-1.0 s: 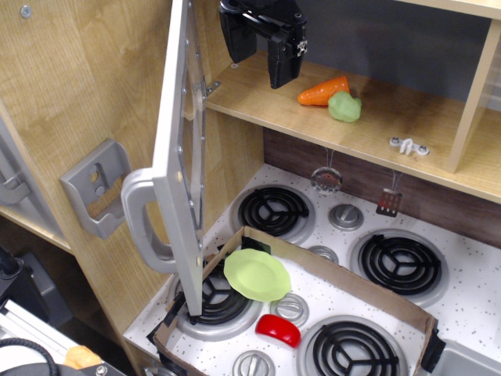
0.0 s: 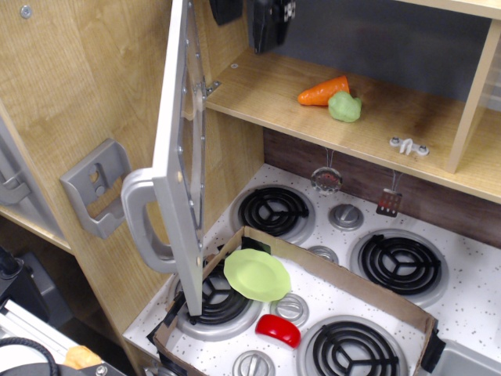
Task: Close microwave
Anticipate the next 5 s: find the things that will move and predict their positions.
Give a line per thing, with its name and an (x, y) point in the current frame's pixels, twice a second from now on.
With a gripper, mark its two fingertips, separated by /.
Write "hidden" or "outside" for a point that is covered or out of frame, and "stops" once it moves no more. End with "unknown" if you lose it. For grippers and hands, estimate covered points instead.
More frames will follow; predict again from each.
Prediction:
grey microwave door: (182, 141) (182, 141) (182, 141) (182, 141) (182, 141) (197, 140) (250, 127) (289, 108) (324, 83) (333, 69) (334, 67)
black robot gripper: (225, 22)/(265, 50) (181, 3)/(223, 20) (109, 20)/(156, 59) (53, 77)/(107, 121) (59, 130)/(110, 175) (113, 113)/(155, 153) (179, 97)/(217, 133) (229, 80)/(267, 116) (268, 61)/(307, 96) (286, 48)/(323, 81) (290, 46)/(327, 78)

